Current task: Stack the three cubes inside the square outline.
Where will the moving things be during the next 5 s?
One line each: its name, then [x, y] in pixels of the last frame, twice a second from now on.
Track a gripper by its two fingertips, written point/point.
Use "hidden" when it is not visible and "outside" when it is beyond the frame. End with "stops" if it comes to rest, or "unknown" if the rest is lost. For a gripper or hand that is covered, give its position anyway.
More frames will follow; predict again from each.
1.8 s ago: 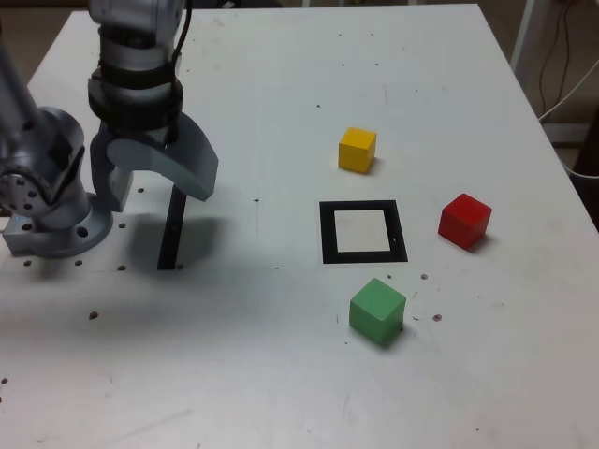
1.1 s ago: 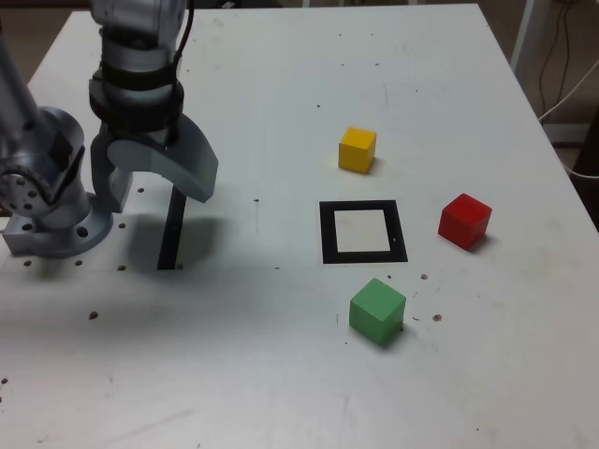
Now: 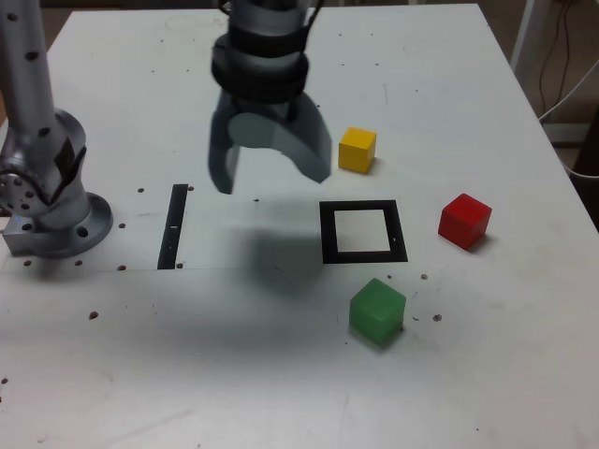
gripper: [318, 197]/[234, 179] [394, 195]/[308, 180] [444, 197]/[357, 183] [497, 207]/[409, 193] [508, 211]/[423, 197] [511, 216]/[426, 196] [504, 225]/[425, 187] [511, 233]/[435, 191] [504, 253]/[432, 208] [494, 253]/[436, 216] [473, 250]/[444, 231]

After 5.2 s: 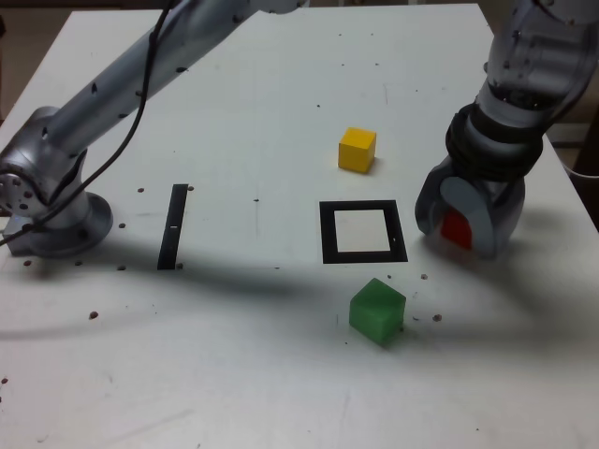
red cube: [465, 221] [461, 218] [439, 185] [396, 182] [377, 191] [366, 206] [362, 215] stops
gripper: [468, 245]/[445, 230] [466, 244]/[443, 229] [455, 208]/[428, 197] [407, 206]/[380, 198] [386, 215]/[359, 209] [375, 229]/[349, 224] [378, 239]/[344, 234] [412, 248]/[336, 235] [412, 221]/[332, 211] [394, 182]/[315, 174] [384, 143]/[311, 138]

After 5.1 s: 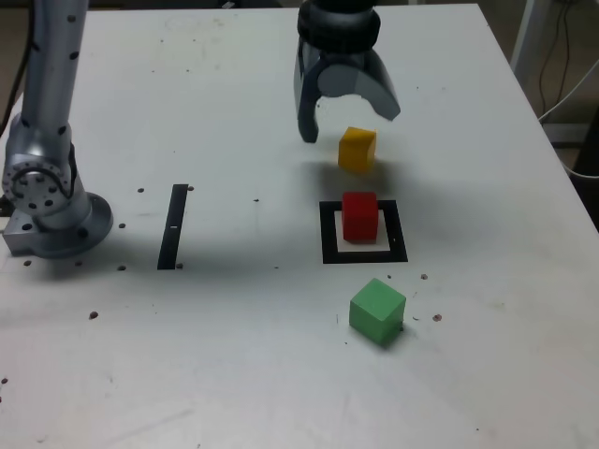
yellow cube: [358, 150] [358, 150] [358, 150] [358, 150] [358, 150] [358, 150] [357, 150] [353, 148] [352, 135] [351, 138] [351, 151]
gripper: [386, 137]/[313, 132] [396, 134]/[326, 128] [391, 141]/[322, 122] [390, 143]/[322, 119] [391, 155]/[325, 130] [388, 176]/[332, 152] [359, 164]/[338, 155] [361, 163]/[339, 155] [357, 161]/[336, 153] [357, 140]/[333, 134] [360, 158]/[334, 152]

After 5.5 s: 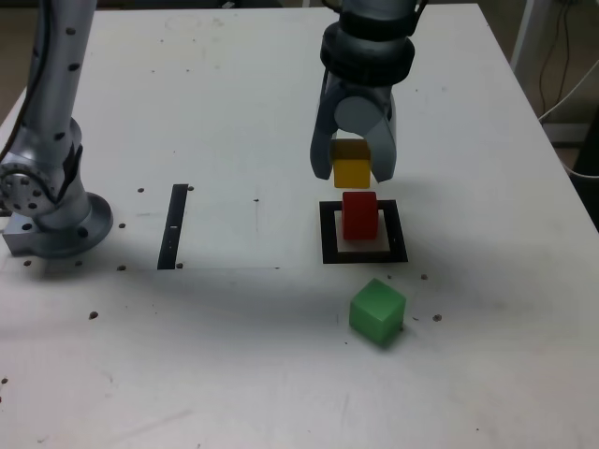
yellow cube: [351, 164] [356, 174] [360, 185] [364, 194] [364, 194] [364, 194] [364, 194] [364, 194] hidden hidden hidden
gripper: [364, 177]/[337, 172] [364, 190]/[337, 184] [396, 206]/[343, 194] [412, 214]/[339, 197] [420, 195]/[339, 179] [411, 173]/[327, 159] [405, 190]/[318, 170] [401, 230]/[310, 203] [424, 286]/[328, 250] [431, 303]/[336, 264] [424, 325]/[337, 273]

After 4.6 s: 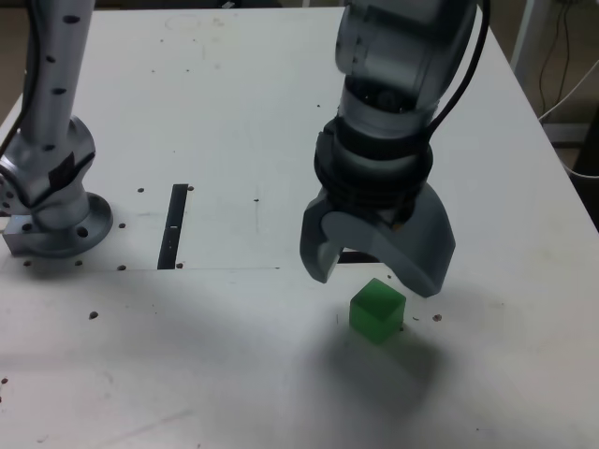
green cube: [377, 311] [377, 311] [377, 311] [377, 311] [377, 311] [376, 310] [371, 307] [361, 286] [355, 225] [358, 179] [358, 146]
gripper: [430, 303]/[336, 264] [424, 325]/[339, 270] [429, 328]/[347, 268] [426, 338]/[347, 278] [419, 353]/[354, 301] [383, 324]/[357, 304] [381, 323]/[356, 303] [374, 308]/[348, 288] [374, 243]/[346, 224] [379, 184]/[350, 169] [376, 159]/[346, 149]

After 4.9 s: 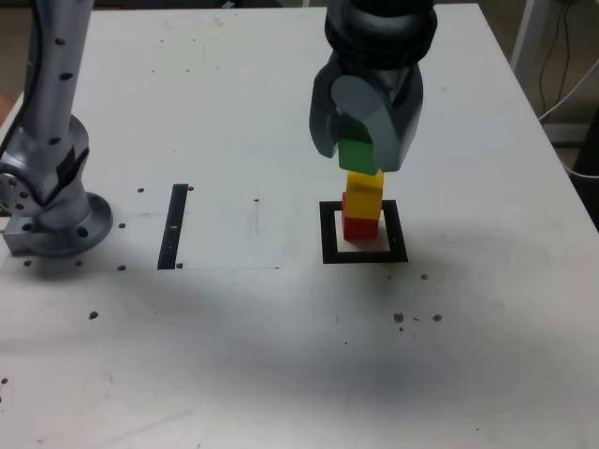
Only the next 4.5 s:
green cube: [360, 146] [352, 148] [355, 154] [359, 158] [361, 161] stops
gripper: [378, 161]/[348, 149] [365, 161]/[334, 154] [366, 167]/[336, 160] [372, 170]/[343, 163] [401, 179]/[339, 164] [413, 182]/[333, 162] [418, 147]/[330, 130] [367, 142]/[280, 122] [282, 150]/[197, 131] [239, 191]/[157, 175]

